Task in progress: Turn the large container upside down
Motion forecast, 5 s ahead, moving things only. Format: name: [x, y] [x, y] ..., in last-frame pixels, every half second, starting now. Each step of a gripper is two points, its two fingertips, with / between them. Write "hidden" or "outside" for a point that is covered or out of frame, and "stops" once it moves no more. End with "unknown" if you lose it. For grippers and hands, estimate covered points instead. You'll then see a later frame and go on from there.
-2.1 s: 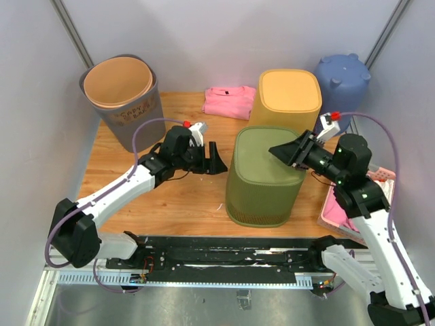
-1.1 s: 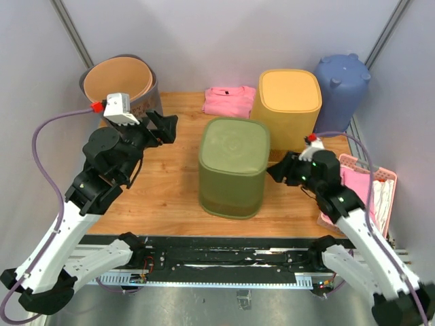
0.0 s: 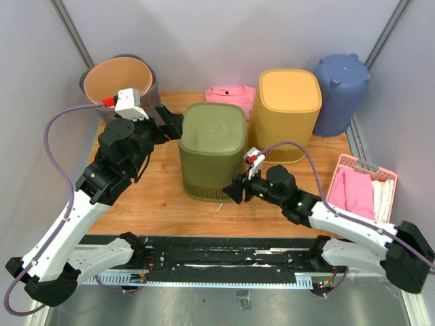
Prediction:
green bin: [213, 151] [203, 125] [203, 120] [205, 109] stops
peach capybara bucket: [124, 98] [124, 98] [124, 98] [124, 98] [124, 98] [124, 98] [123, 99] [120, 103] [111, 88] [97, 68] [93, 69]
large grey slotted bin: [124, 103] [124, 103] [124, 103] [124, 103] [124, 103] [124, 103] [124, 103] [121, 107] [125, 113] stops
robot's left gripper: [154, 118]/[180, 113] [143, 121]/[170, 113] [147, 120]/[175, 113] [146, 121]/[174, 115] [145, 97]/[175, 92] [134, 74]/[158, 68] [136, 85]/[150, 82] [145, 82]/[146, 82] [126, 51]/[126, 51] [99, 34]/[100, 34] [84, 32]/[85, 32]
robot's right gripper: [223, 188]/[232, 180] [211, 147]/[224, 143] [181, 162]/[196, 155] [181, 138]/[200, 133] [199, 154]/[218, 143] [241, 170]/[261, 160] [256, 174]/[277, 166] [256, 176]/[277, 169] [255, 177]/[276, 170] [254, 177]/[274, 171] [256, 175]/[277, 169]

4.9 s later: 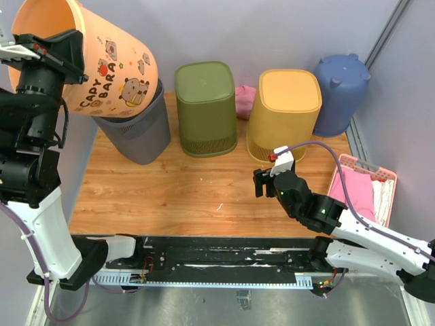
peach capybara bucket: [86, 61] [127, 102] [168, 144] [200, 175] [211, 190] [218, 203] [215, 207] [214, 209] [216, 206] [221, 200] [222, 194]
robot's left gripper: [79, 29]/[80, 29] [136, 85]/[137, 85] [174, 137]/[174, 137] [186, 146]/[186, 146] [189, 164]/[192, 163] [180, 163]/[197, 164] [166, 154]/[187, 162] [177, 175]/[195, 184] [194, 170]/[197, 171] [202, 162]/[205, 162] [204, 154]/[206, 153]
robot's right gripper: [255, 176]/[275, 170] [268, 169]/[290, 165] [266, 169]/[288, 166] [272, 152]/[291, 158] [263, 180]/[275, 191] [260, 182]/[268, 197] [275, 183]/[287, 199] [274, 191]/[287, 207] [270, 195]/[283, 211] [269, 189]/[281, 203] [263, 179]/[272, 189]

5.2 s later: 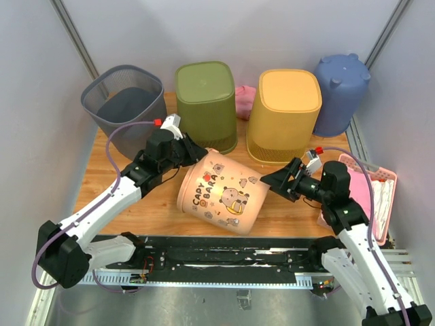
peach capybara bucket: [222, 192] [222, 190] [222, 188] [231, 189] [238, 199] [208, 208] [189, 215] [194, 210] [216, 198] [249, 185] [274, 181]
robot's left gripper: [203, 152]/[206, 151] [203, 152]/[205, 151] [203, 151]/[206, 150] [204, 145]/[207, 144] [221, 165]/[221, 165] [219, 163]/[220, 162] [201, 139]/[212, 136] [161, 113]/[180, 109] [162, 122]/[182, 118] [184, 160]/[202, 161] [226, 174]/[241, 176]
robot's right gripper: [261, 179]/[270, 187] [259, 182]/[267, 190] [258, 185]/[265, 192] [261, 172]/[267, 176] [258, 160]/[265, 159] [238, 175]/[247, 173] [231, 194]/[241, 183] [204, 192]/[218, 181] [241, 172]/[263, 164] [277, 163]/[304, 161] [304, 168]/[333, 168]

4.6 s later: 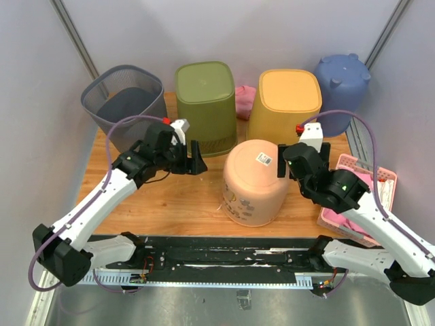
green bin: [207, 109] [207, 109] [207, 109] [207, 109] [207, 109] [215, 107] stops
peach capybara bucket: [256, 183] [279, 180] [282, 180] [284, 179] stops
large grey slotted bin: [128, 113] [128, 113] [128, 113] [128, 113] [130, 113] [138, 111] [124, 121] [127, 133] [125, 137] [127, 137] [133, 124]
robot's left gripper: [189, 167]/[207, 168] [234, 174]/[250, 177] [176, 122]/[202, 121] [101, 116]/[126, 101] [102, 131]/[113, 119] [110, 128]/[110, 128] [108, 157]/[110, 147] [106, 176]/[109, 152] [104, 172]/[108, 148] [120, 162]/[123, 142] [125, 140]/[125, 139]
robot's right gripper: [285, 162]/[312, 161] [305, 168]/[334, 168] [304, 163]/[333, 162] [299, 161]/[327, 159] [296, 162]/[324, 159] [295, 163]/[323, 160] [291, 167]/[318, 163] [284, 166]/[311, 161] [283, 166]/[309, 160] [285, 167]/[311, 162] [289, 169]/[315, 164]

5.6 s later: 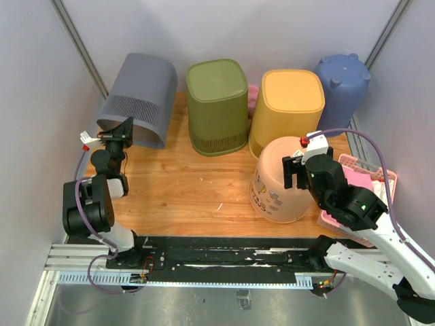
large grey slotted bin: [139, 101] [136, 106] [135, 115] [131, 122] [134, 121] [135, 122] [133, 123] [131, 133] [128, 143] [119, 150] [131, 147]
robot's left gripper: [131, 117]/[131, 117] [136, 145]/[135, 145] [133, 146]/[133, 145] [130, 154]/[129, 154] [134, 149]/[134, 149] [137, 157]/[137, 157] [135, 159]/[135, 159] [138, 162]/[137, 162] [133, 157]/[133, 157] [119, 148]/[119, 147] [147, 171]/[148, 155]
robot's right gripper: [285, 168]/[312, 163] [286, 169]/[312, 163] [282, 168]/[308, 162] [278, 167]/[303, 161] [274, 167]/[299, 159] [227, 149]/[246, 135] [209, 162]/[226, 146] [210, 162]/[227, 147] [210, 163]/[227, 148] [214, 160]/[232, 144] [213, 160]/[230, 146]

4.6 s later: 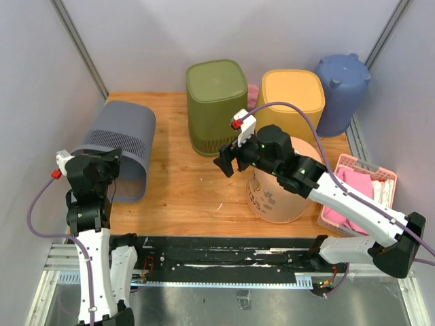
peach capybara bucket: [283, 179] [283, 179] [283, 179] [283, 179] [283, 179] [283, 179] [283, 179] [283, 179] [289, 179] [295, 178] [295, 178]
large grey slotted bin: [116, 151] [137, 145] [127, 148] [128, 148] [136, 147] [138, 147] [136, 148] [135, 148] [146, 164] [160, 177] [159, 173]
robot's left gripper: [120, 150]/[120, 149] [156, 170]/[159, 153] [142, 152]/[155, 137] [119, 133]/[136, 120] [109, 130]/[125, 117] [116, 134]/[132, 119] [116, 132]/[131, 118] [116, 133]/[131, 118] [120, 131]/[137, 117] [129, 130]/[147, 116] [119, 129]/[140, 114]
robot's right gripper: [214, 160]/[232, 144] [211, 161]/[228, 148] [180, 174]/[196, 160] [148, 192]/[164, 174] [148, 178]/[163, 168] [170, 189]/[184, 173] [164, 184]/[180, 168] [166, 159]/[168, 158] [193, 165]/[194, 164] [202, 157]/[211, 146] [218, 148]/[232, 146]

